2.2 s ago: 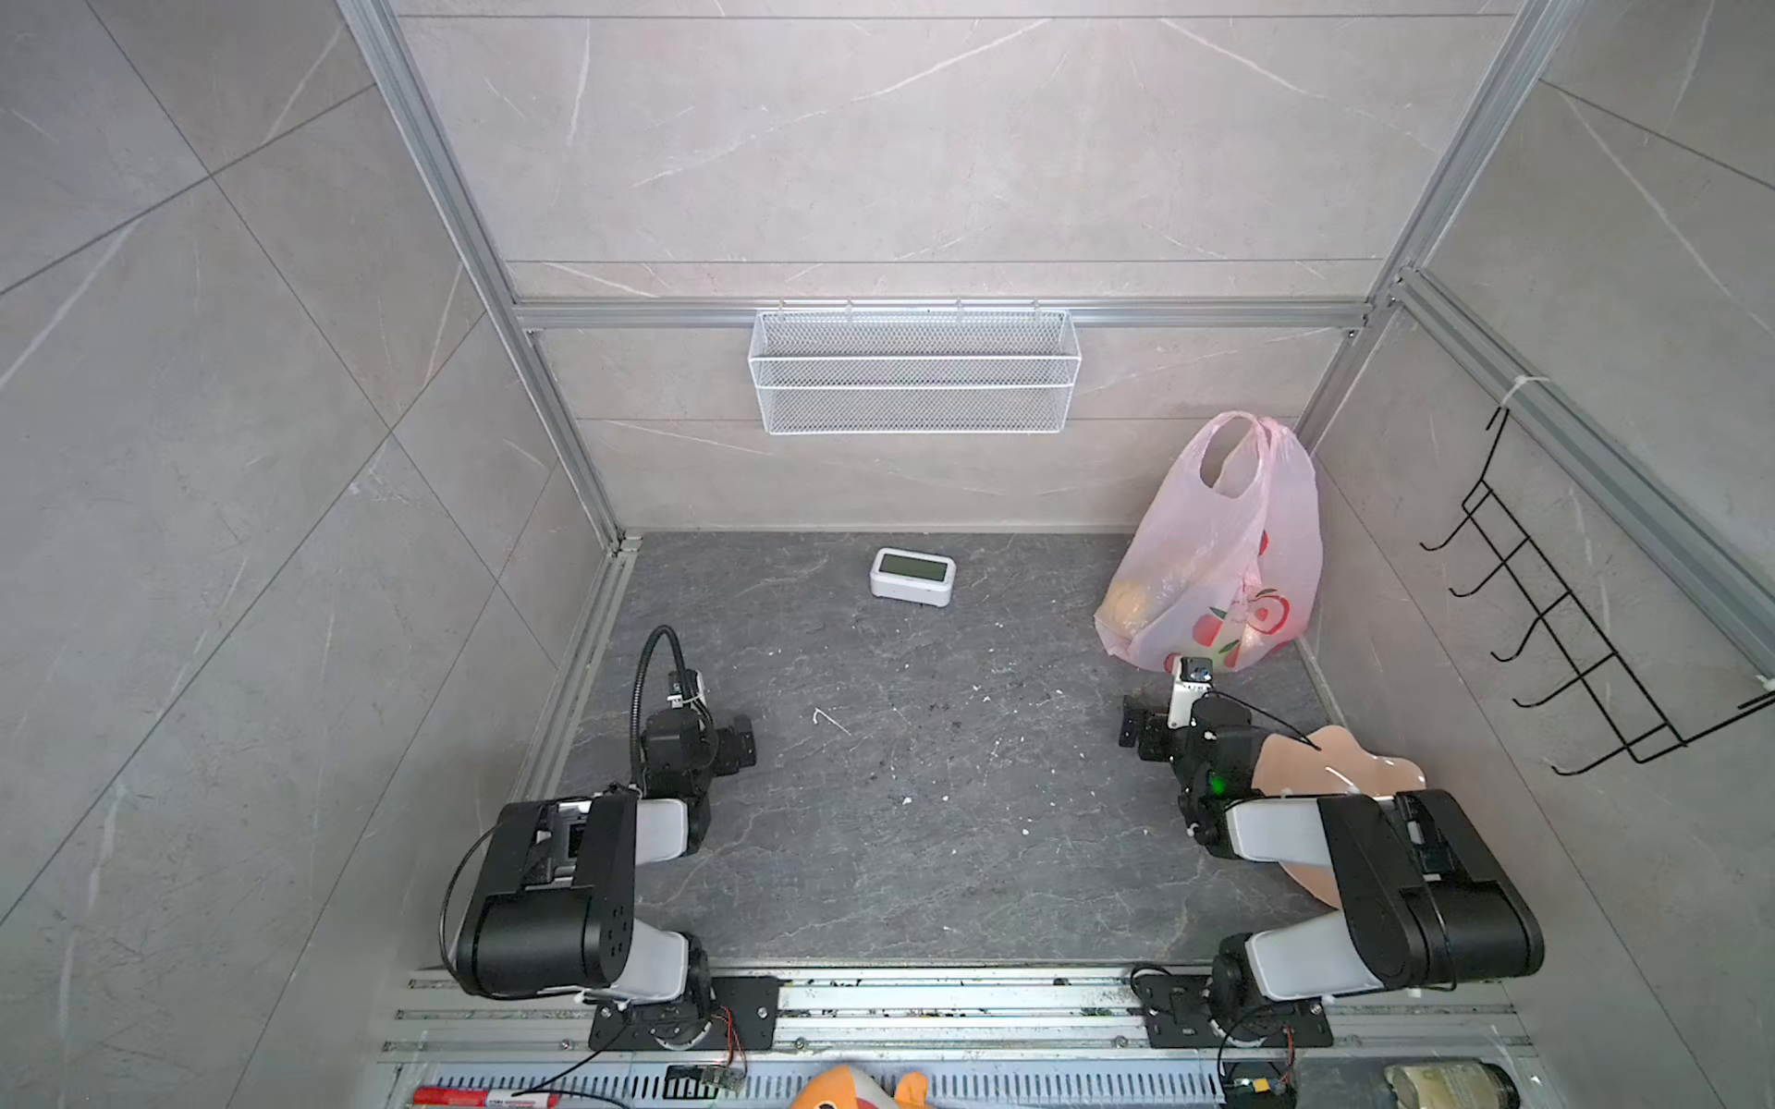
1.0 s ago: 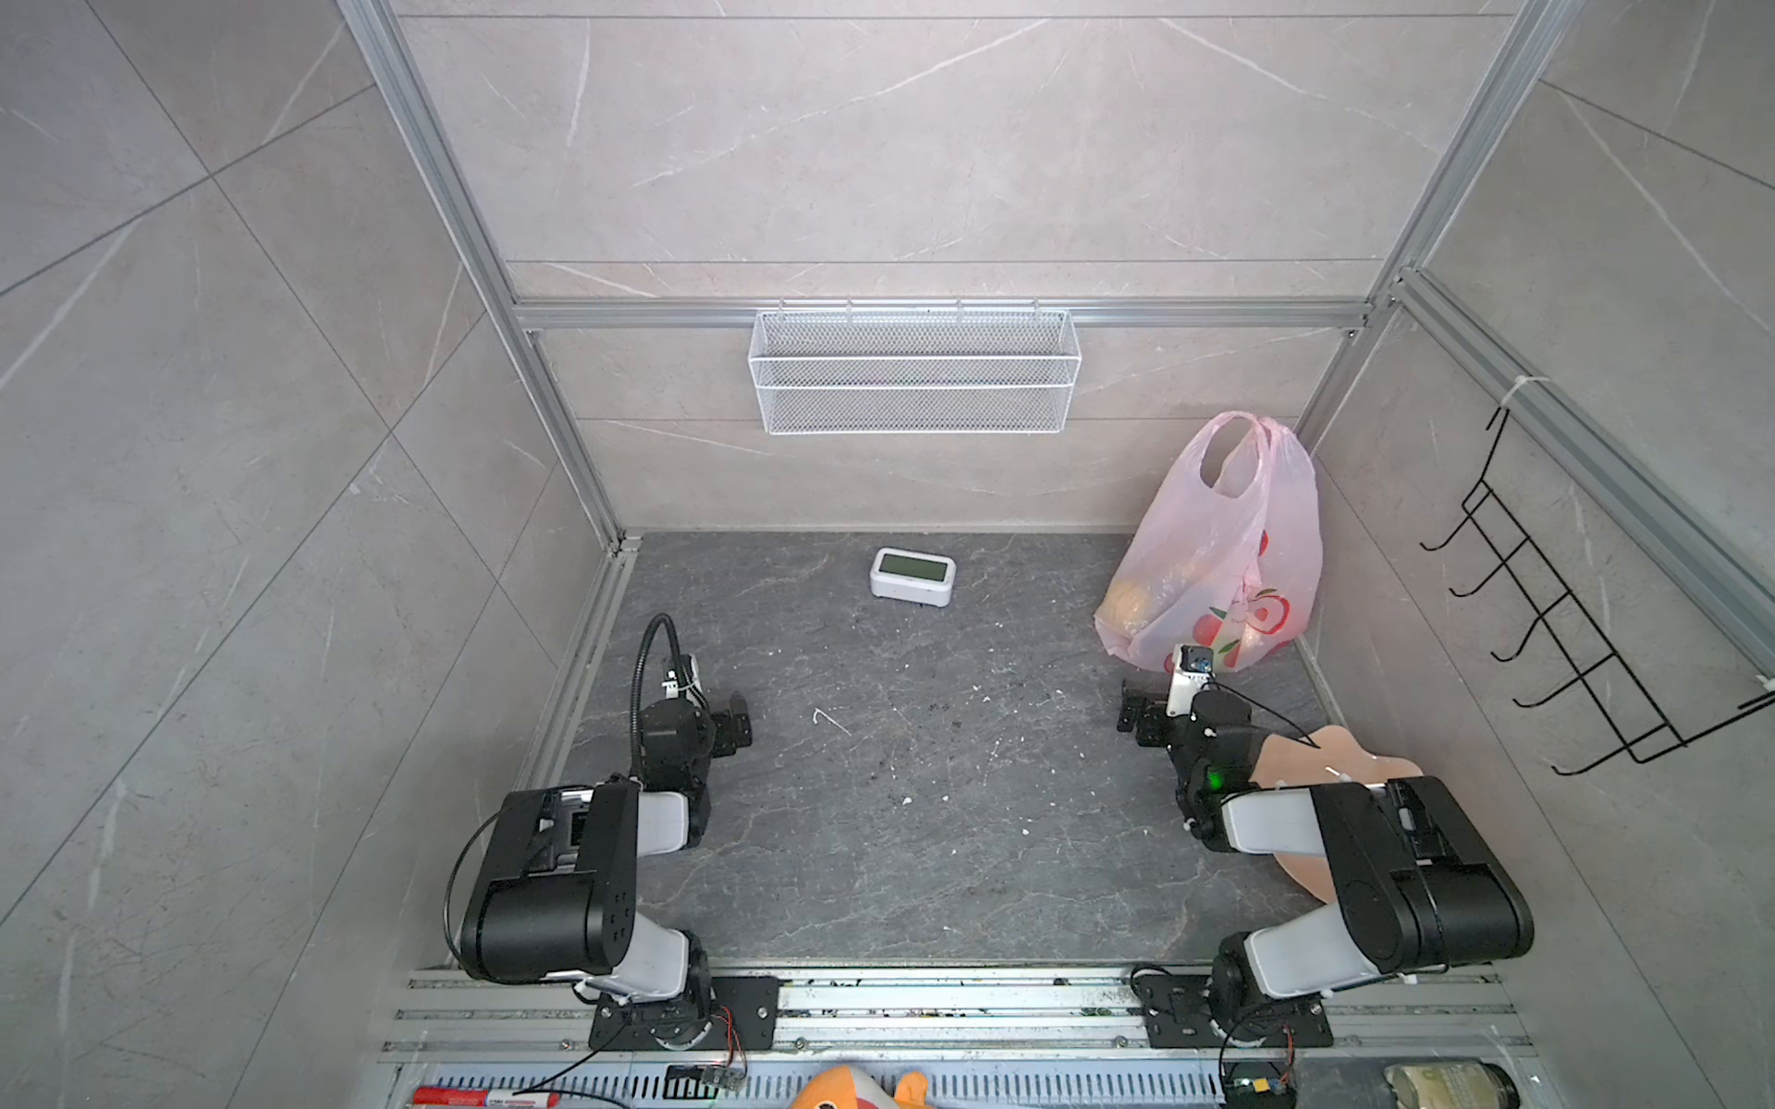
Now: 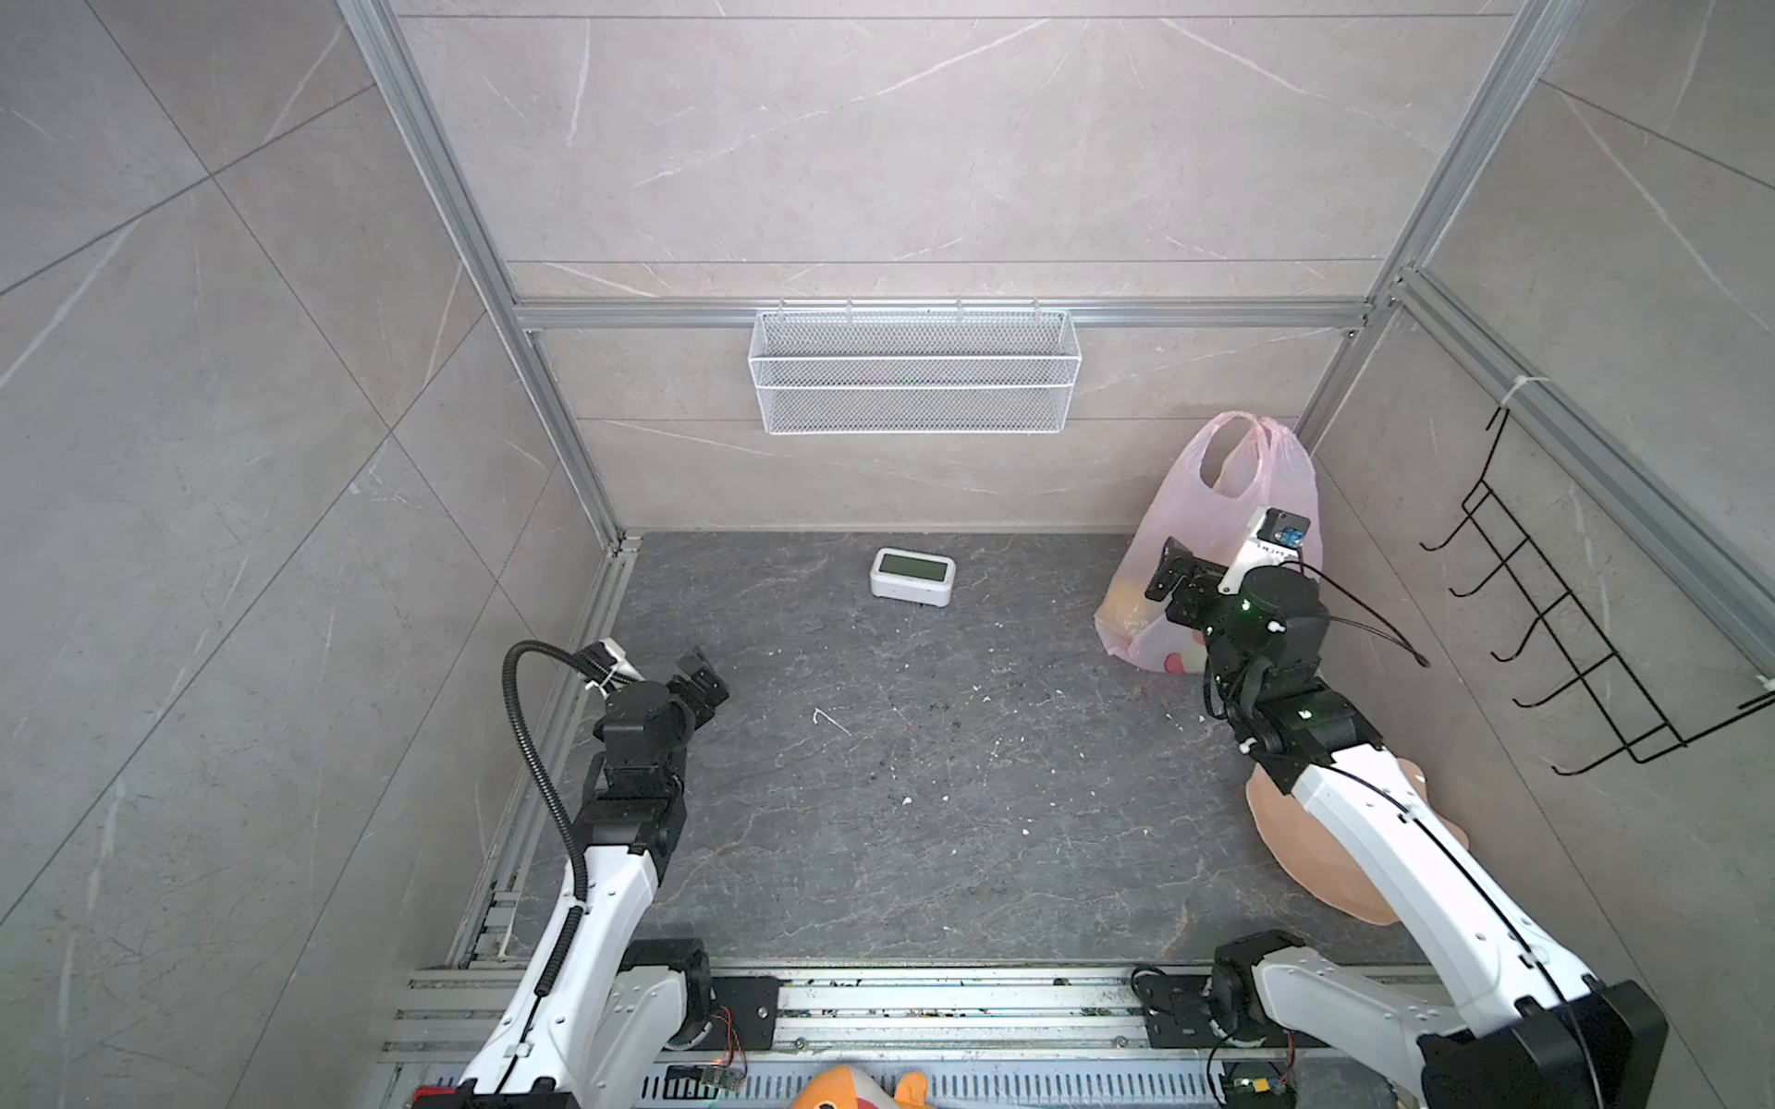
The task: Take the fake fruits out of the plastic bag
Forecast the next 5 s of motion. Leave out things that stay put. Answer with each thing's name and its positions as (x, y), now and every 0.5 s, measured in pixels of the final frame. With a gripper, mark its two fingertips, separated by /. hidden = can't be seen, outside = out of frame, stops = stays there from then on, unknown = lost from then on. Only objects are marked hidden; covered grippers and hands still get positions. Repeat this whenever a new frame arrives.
pink plastic bag: (1217, 563) (1217, 563) (1217, 563) (1217, 562) (1210, 560) (1130, 597) (1039, 654) (986, 698) (973, 716) stops
left gripper: (699, 652)/(727, 693) (746, 682)/(763, 729) (757, 679)/(768, 729) (760, 680)/(771, 729) (760, 682)/(771, 729) (760, 684)/(771, 729) (760, 671)/(774, 714) (758, 633)/(775, 676) (823, 622)/(833, 670) (909, 647)/(911, 694) (905, 695)/(905, 721)
right gripper: (1168, 541)/(1148, 593) (1151, 541)/(1134, 585) (1195, 530)/(1176, 568) (1201, 527)/(1185, 564) (1170, 550)/(1157, 573) (1070, 613)/(1064, 636) (960, 708)/(964, 735) (891, 751)/(907, 799) (935, 747)/(956, 815) (1011, 729)/(1027, 803) (991, 670)/(991, 730)

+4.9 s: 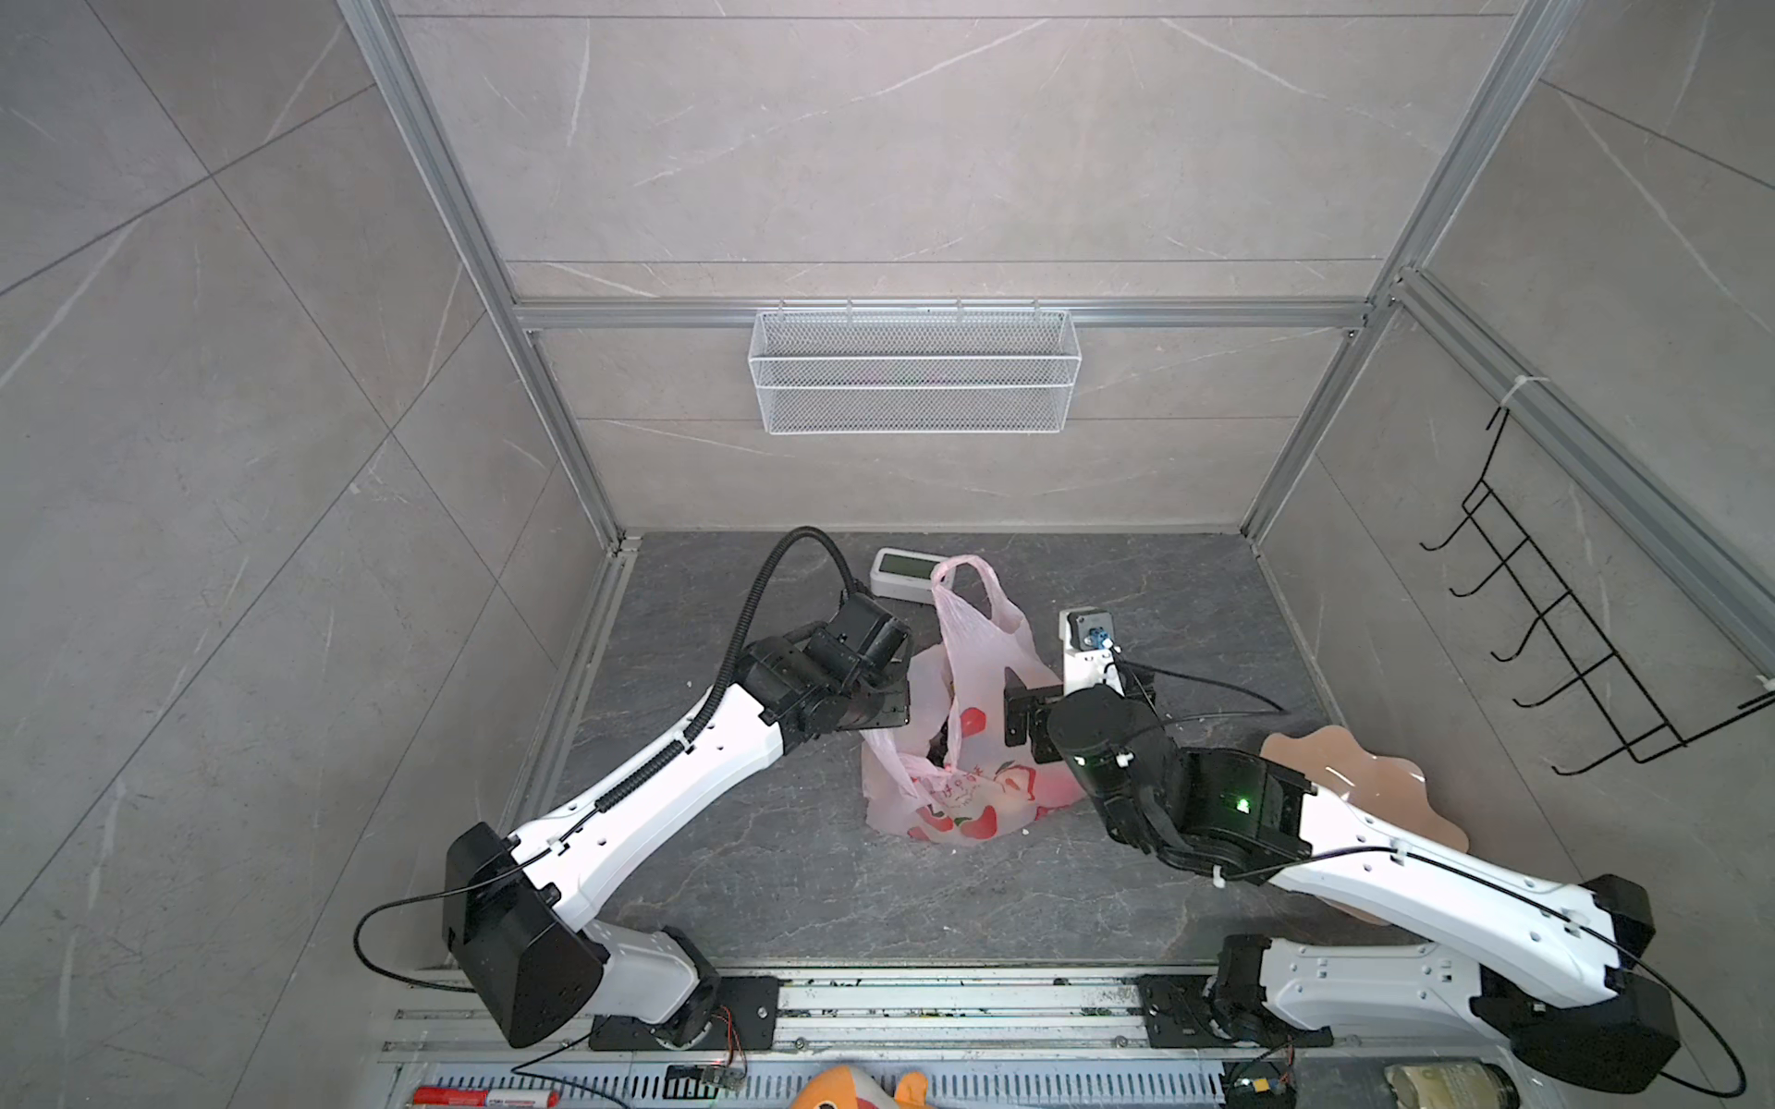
pink plastic bag: (971, 724) (973, 729) (973, 735) (960, 726) (904, 716) (849, 706) stops
yellow banana: hidden hidden hidden (971, 704) (924, 689) (877, 674) stops
dark grape bunch: (943, 740) (943, 740) (943, 737) (943, 729) (891, 713) (840, 696) stops
left gripper: (904, 693)/(904, 721) (910, 701)/(910, 724) (915, 704)/(913, 726) (862, 676)/(862, 696) (799, 695)/(801, 714) (736, 714)/(739, 731) (717, 690)/(725, 717) (768, 665)/(771, 698) (836, 665)/(824, 694) (830, 693)/(812, 714) (777, 708)/(764, 724)
right gripper: (1007, 682)/(1007, 743) (929, 624)/(929, 679) (921, 599)/(926, 627) (976, 615)/(979, 640) (975, 636)/(977, 659) (974, 656)/(974, 678) (976, 665)/(976, 688) (971, 669)/(971, 692) (967, 674)/(967, 699) (980, 676)/(980, 701) (998, 677)/(998, 701)

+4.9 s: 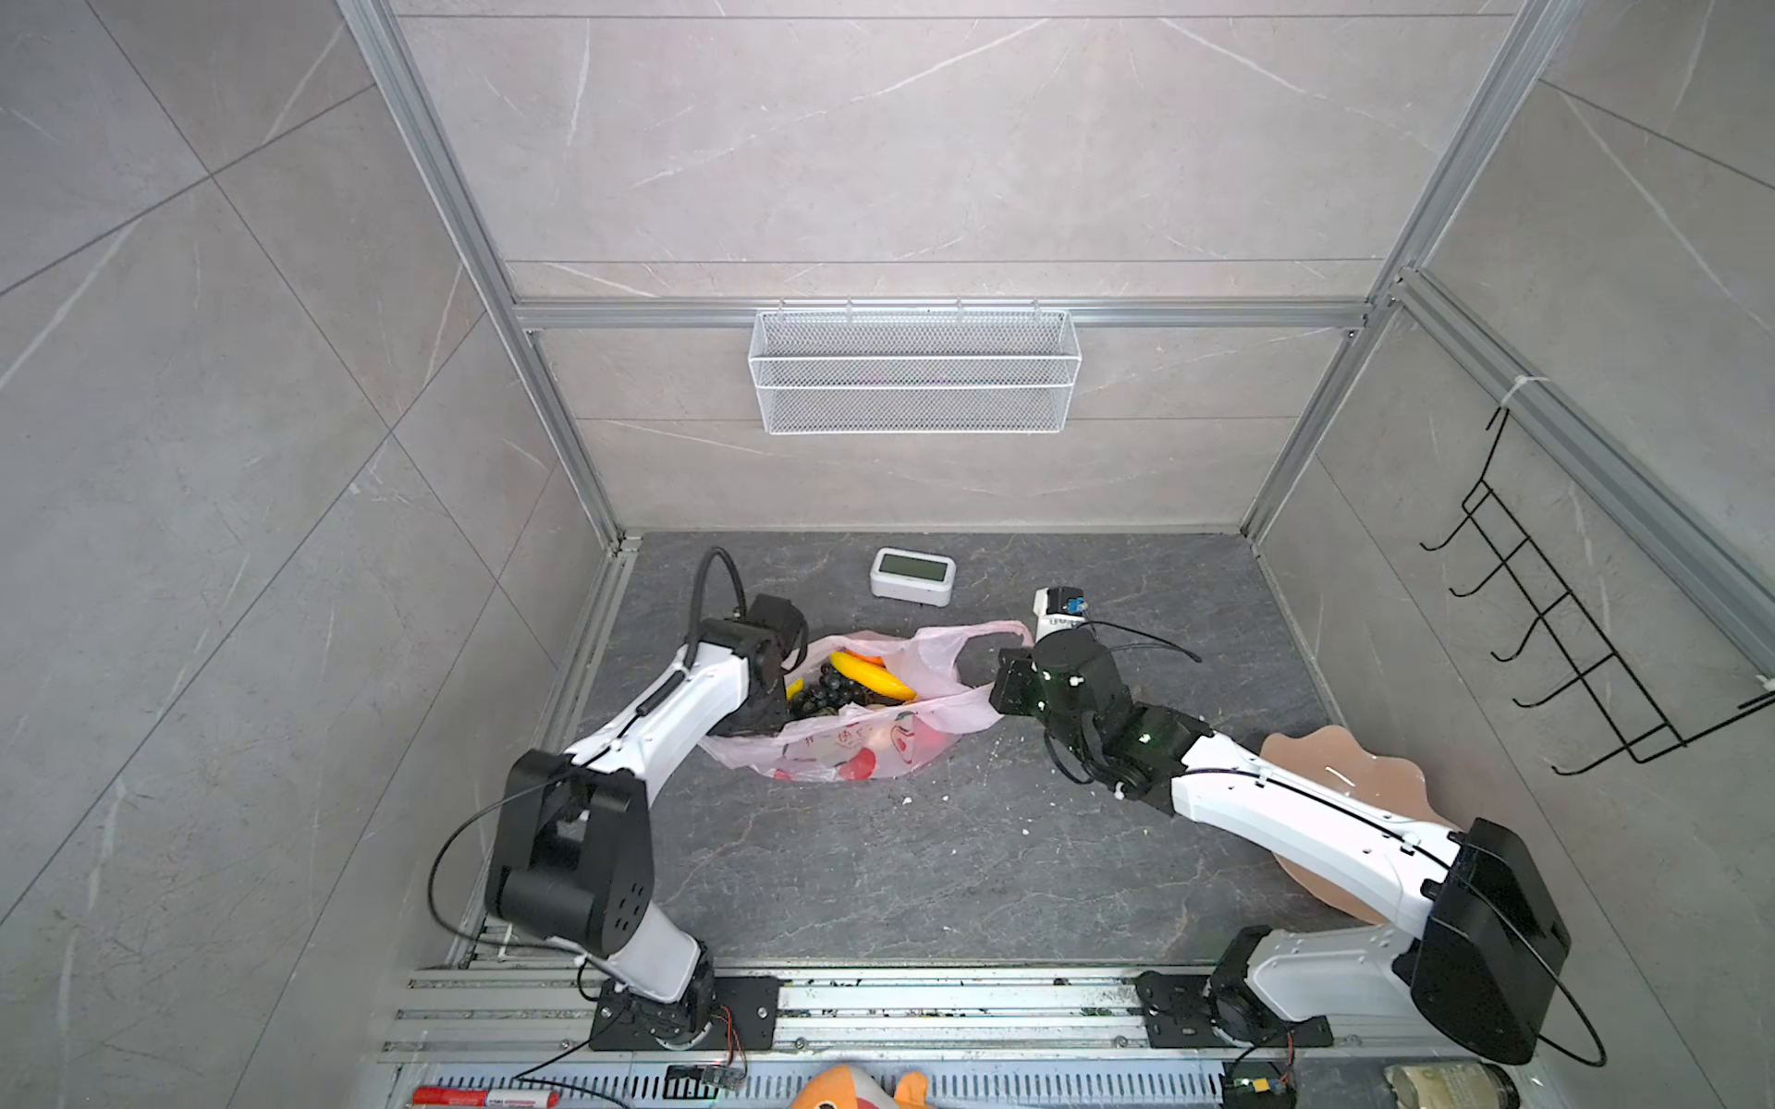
pink plastic bag: (846, 704) (857, 704) (857, 707) (854, 710) (858, 715) (862, 715) (874, 671) (876, 693) stops
yellow banana: (874, 676) (860, 688) (857, 688) (857, 688) (854, 688) (854, 688) (890, 646) (904, 671) stops
orange fruit: (862, 663) (846, 665) (846, 665) (846, 665) (844, 669) (849, 671) (890, 635) (901, 663) stops
pale pear-like fruit: hidden (882, 671) (885, 668) (885, 668) hidden (885, 671) (932, 629) (943, 660) stops
left gripper: (779, 713)/(766, 729) (768, 688)/(760, 704) (785, 688)/(777, 707) (796, 693)/(788, 713) (793, 699)/(785, 718) (793, 699)/(785, 718) (757, 679)/(749, 696) (760, 668)/(754, 688) (775, 654)/(779, 685) (776, 662)/(780, 695) (789, 713)/(787, 734)
right gripper: (996, 676)/(996, 701) (1009, 679)/(1009, 701) (998, 654)/(1001, 701) (896, 638)/(907, 690) (853, 658)/(873, 703) (876, 652)/(896, 682) (968, 588)/(973, 604) (976, 646)/(982, 663) stops

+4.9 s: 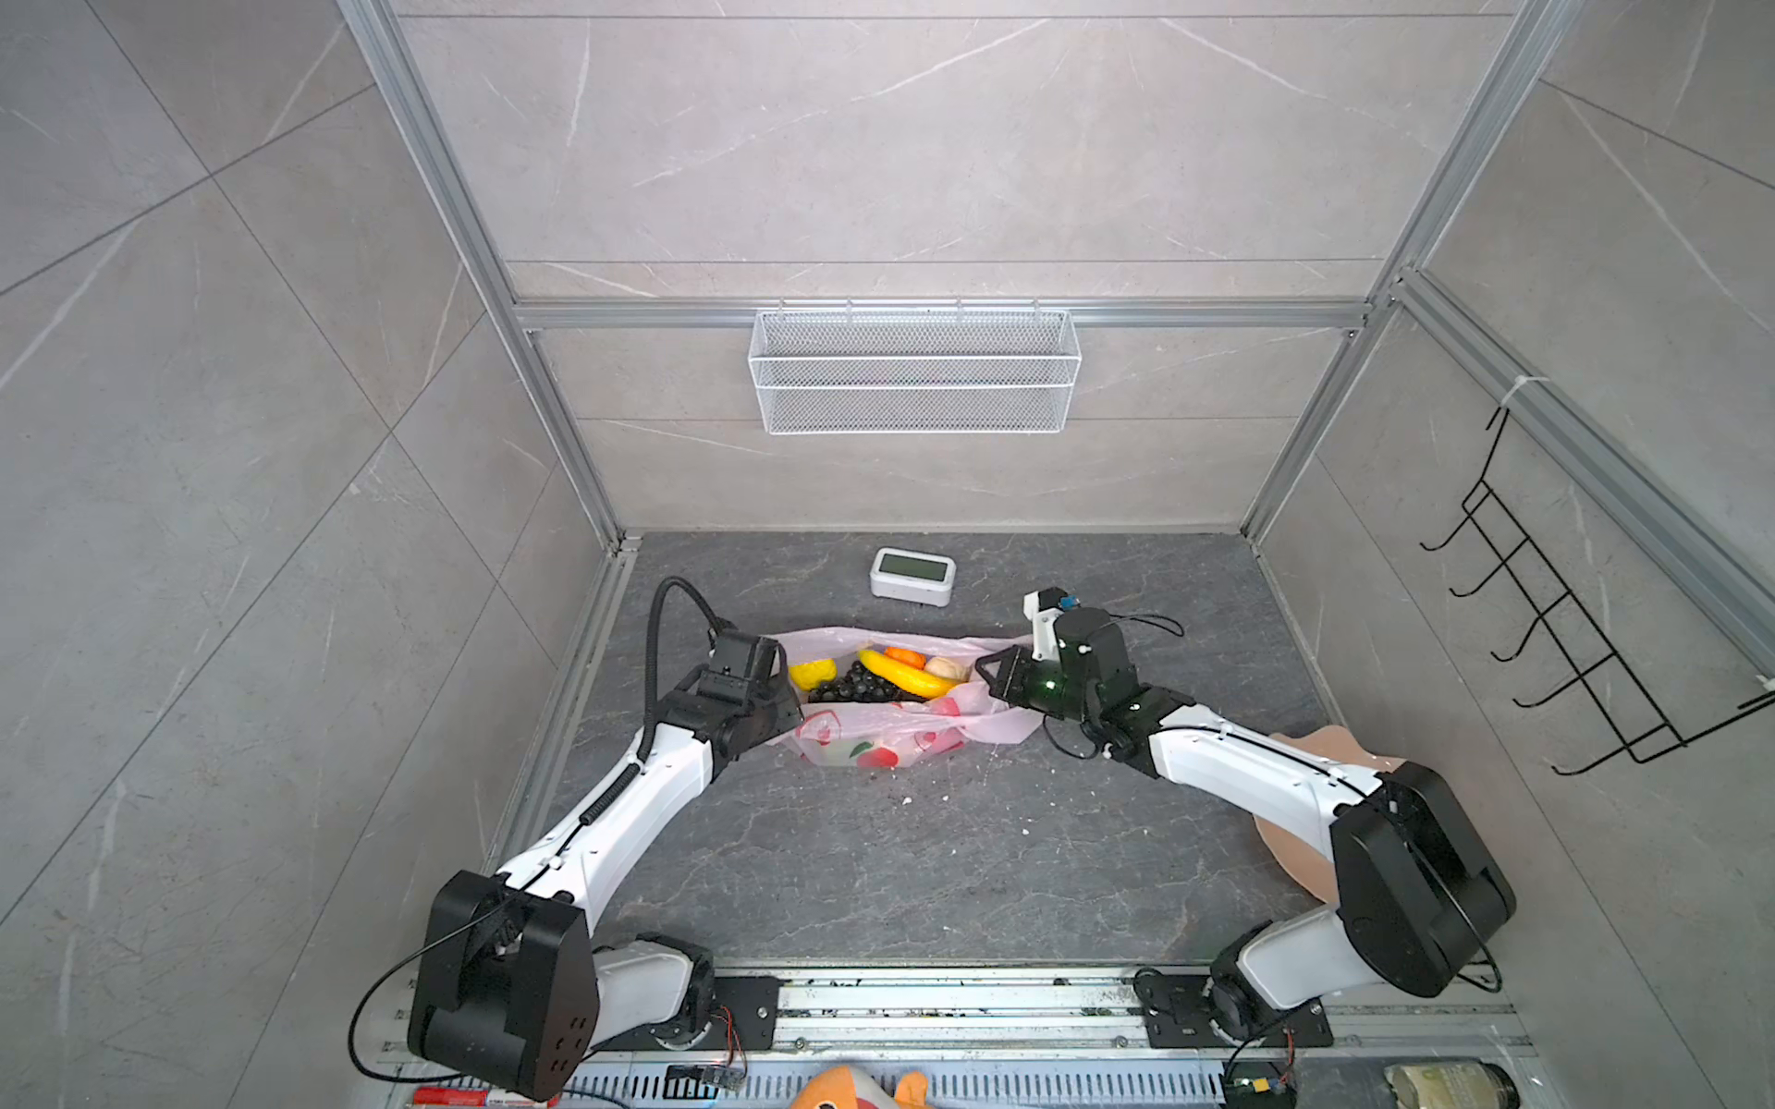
left gripper: (796, 704)/(793, 726) (763, 746)/(763, 762) (790, 718)/(790, 746) (816, 684)/(807, 710) (820, 671)/(806, 691) (830, 684)/(817, 708) (827, 689)/(814, 710) (787, 681)/(780, 699) (811, 661)/(804, 684) (820, 687)/(813, 708) (818, 705)/(813, 725)
right gripper: (979, 660)/(985, 676) (1001, 649)/(1009, 665) (1004, 640)/(1009, 657) (1003, 626)/(1009, 643) (983, 608)/(987, 632) (949, 633)/(950, 671) (931, 632)/(944, 668) (997, 674)/(1002, 694) (999, 693)/(1004, 710) (987, 710)/(992, 727) (982, 683)/(986, 719)

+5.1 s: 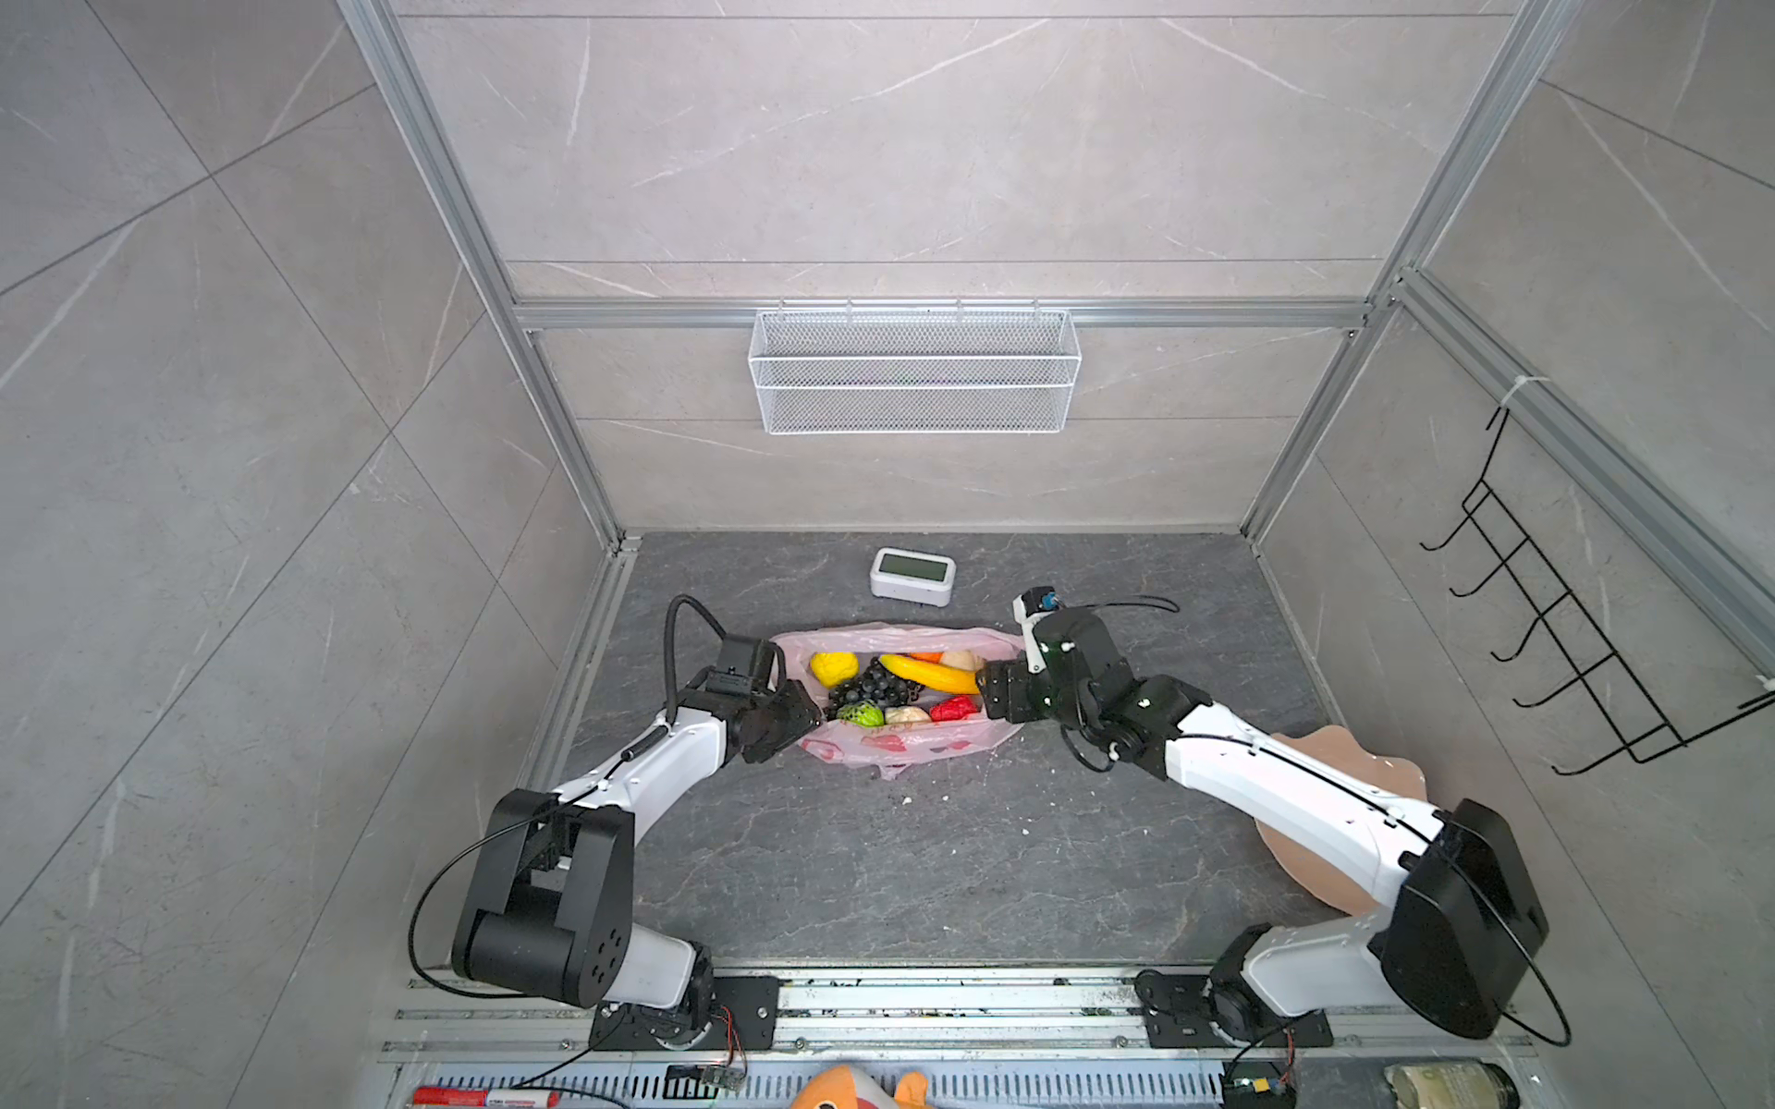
pink plastic bag: (896, 699) (899, 696) (899, 693) (899, 691) (896, 690) (893, 690) (893, 688) (857, 692) (806, 698) stops
yellow banana: (932, 674) (932, 676) (926, 671) (926, 674) (926, 674) (928, 674) (932, 676) (896, 681) (841, 686) stops
orange fruit: (921, 663) (924, 657) hidden (921, 657) (921, 657) (919, 658) (913, 660) (876, 651) (825, 654) stops
dark grape bunch: (874, 688) (871, 690) (871, 699) (873, 693) (876, 690) (877, 687) (879, 680) (846, 691) (793, 706) stops
yellow lemon: (832, 668) (832, 668) (835, 657) hidden hidden hidden (838, 665) (807, 671) (757, 680) stops
green fruit: (865, 718) (862, 718) (857, 724) (865, 724) (868, 724) (867, 722) (863, 718) (836, 724) (791, 734) stops
red fruit: (951, 710) (951, 707) (937, 701) (943, 704) (940, 707) (946, 705) (966, 702) (925, 710) (866, 718) stops
round beige fruit: (907, 718) (904, 718) hidden (913, 721) (913, 721) (913, 721) hidden hidden (831, 735) stops
pale pear-like fruit: (960, 660) (960, 657) hidden (954, 649) (951, 649) (950, 651) (949, 657) (916, 653) (865, 654) stops
left gripper: (818, 707)/(813, 726) (813, 715)/(807, 735) (796, 762)/(793, 779) (822, 721)/(819, 748) (860, 707)/(843, 740) (867, 677)/(849, 704) (795, 658)/(789, 676) (768, 664)/(763, 680) (731, 675)/(725, 693) (743, 679)/(735, 699) (760, 699)/(760, 729)
right gripper: (982, 674)/(985, 715) (954, 638)/(968, 676) (1009, 607)/(1015, 621) (981, 594)/(987, 616) (960, 635)/(960, 679) (965, 670)/(967, 707) (1007, 702)/(1007, 720) (951, 710)/(955, 727) (887, 715)/(892, 731) (885, 713)/(890, 729) (899, 718)/(901, 740)

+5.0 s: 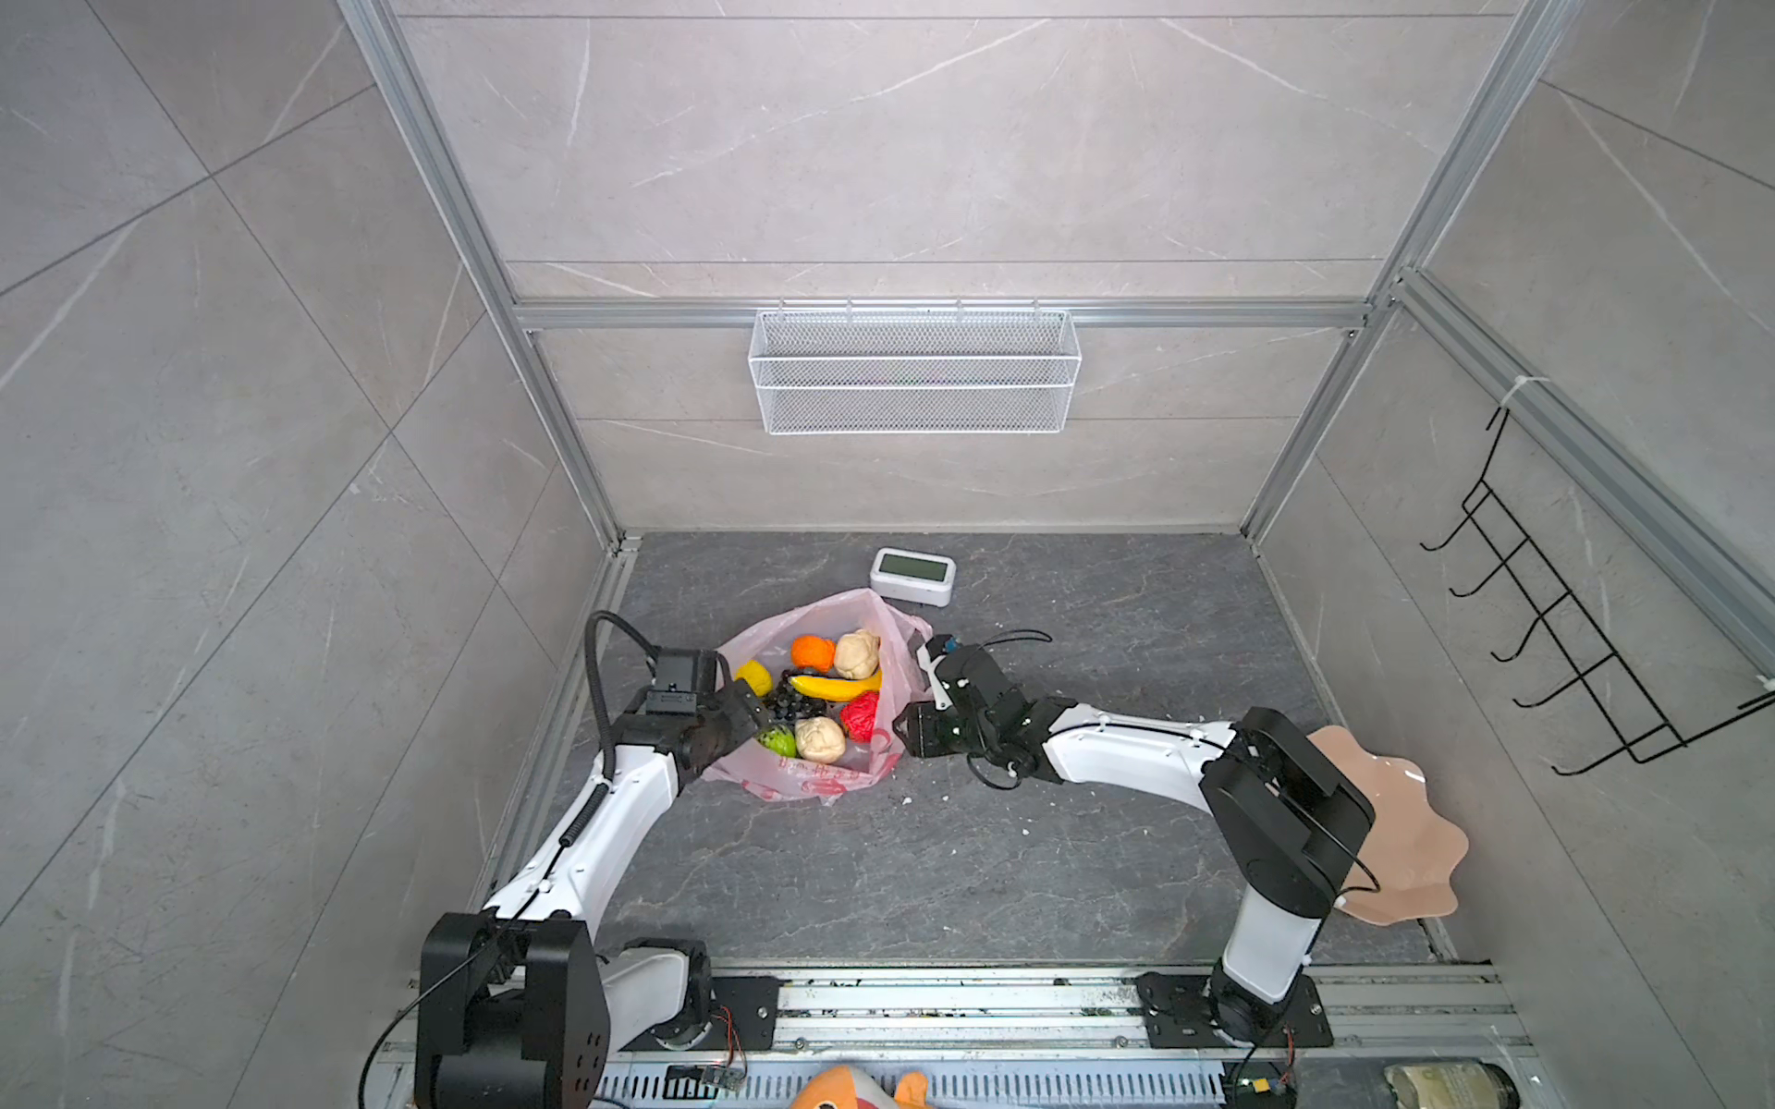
left gripper: (760, 699)/(760, 729) (760, 740)/(757, 762) (751, 751)/(747, 771) (742, 762)/(737, 780) (736, 766)/(731, 783) (742, 745)/(737, 761) (754, 743)/(749, 760) stops
right gripper: (899, 718)/(901, 740) (876, 693)/(882, 721) (871, 690)/(878, 718) (866, 687)/(874, 715) (862, 682)/(870, 710) (862, 668)/(869, 698) (890, 649)/(899, 690) (1098, 665)/(1093, 710) (1209, 737)/(1248, 787) (1219, 761)/(1252, 791) (1216, 772)/(1245, 792)

